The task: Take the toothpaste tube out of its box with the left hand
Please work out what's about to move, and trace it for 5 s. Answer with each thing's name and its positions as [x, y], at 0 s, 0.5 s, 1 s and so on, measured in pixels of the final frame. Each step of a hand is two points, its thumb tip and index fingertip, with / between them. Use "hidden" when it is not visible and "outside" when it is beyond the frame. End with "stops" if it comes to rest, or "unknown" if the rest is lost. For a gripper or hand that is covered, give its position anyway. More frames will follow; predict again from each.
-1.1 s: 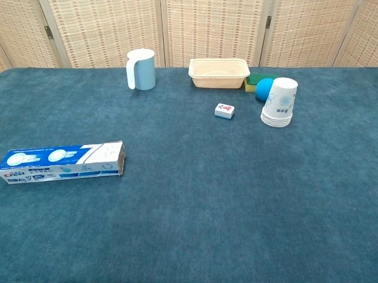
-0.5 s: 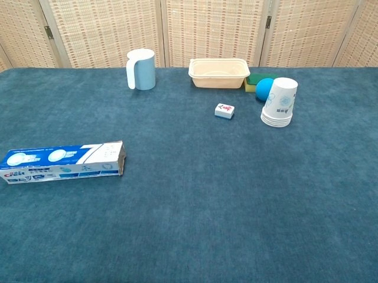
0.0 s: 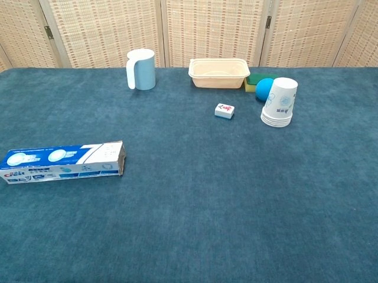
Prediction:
blue and white toothpaste box: [64, 163] [64, 163] [64, 163] [64, 162] [65, 161] [54, 159] [39, 154] [26, 135] [16, 121] [9, 97] [7, 66]
toothpaste tube with white cap: hidden hidden hidden hidden hidden hidden hidden hidden hidden [22, 120] [27, 113]
left black robot hand: outside [0, 179]/[18, 136] [5, 183]/[28, 138] [12, 177]/[31, 142] [15, 176]/[29, 148] [3, 169]/[15, 144] [0, 163]/[1, 138] outside outside outside outside

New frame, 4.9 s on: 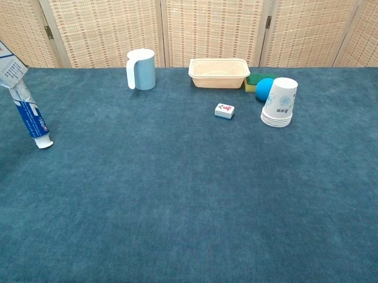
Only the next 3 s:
blue and white toothpaste box: [8, 66] [1, 67] [12, 100] [21, 111] [20, 120] [17, 133] [17, 133]
toothpaste tube with white cap: [29, 112] [20, 116] [3, 158] hidden hidden hidden hidden

